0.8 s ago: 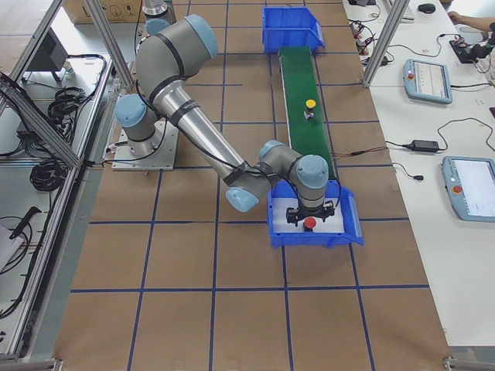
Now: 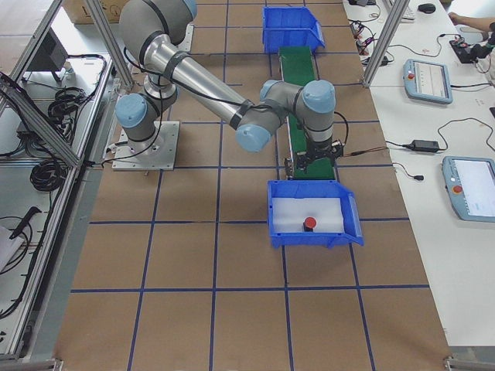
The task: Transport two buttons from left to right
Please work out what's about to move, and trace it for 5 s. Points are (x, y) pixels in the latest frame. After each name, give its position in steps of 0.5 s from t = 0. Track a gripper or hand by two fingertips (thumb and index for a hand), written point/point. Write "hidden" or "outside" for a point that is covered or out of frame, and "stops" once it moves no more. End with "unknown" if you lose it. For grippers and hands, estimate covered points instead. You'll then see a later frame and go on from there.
yellow push button: hidden hidden (310, 120) (310, 123) (311, 126) (312, 128) (314, 129) (316, 130) (320, 131) (324, 140) (317, 173)
robot gripper: (306, 171)/(333, 163) (306, 151)/(331, 145) (306, 133)/(329, 129) (306, 128)/(328, 125) (306, 131)/(327, 127) (306, 133)/(327, 129) (309, 133)/(326, 129) (311, 132)/(325, 130) (315, 133)/(326, 130) (319, 140)/(330, 138) (312, 174)/(323, 172)

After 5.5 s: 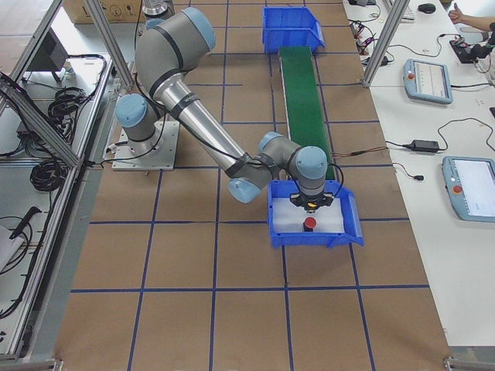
robot gripper: (306, 208)/(316, 207) (298, 208)/(310, 208) (283, 190)/(300, 192) (263, 160)/(287, 166) (247, 130)/(276, 139) (250, 93)/(274, 105) (258, 65)/(276, 78) (269, 46)/(279, 61) (276, 41)/(279, 57) stops
human hand: (456, 5)/(448, 12) (453, 5)/(448, 13) (452, 6)/(448, 13) (453, 7)/(448, 13) (453, 9)/(448, 12) (453, 16)/(448, 12) (452, 20)/(448, 12) (452, 20)/(447, 12) (452, 20)/(447, 13) outside outside

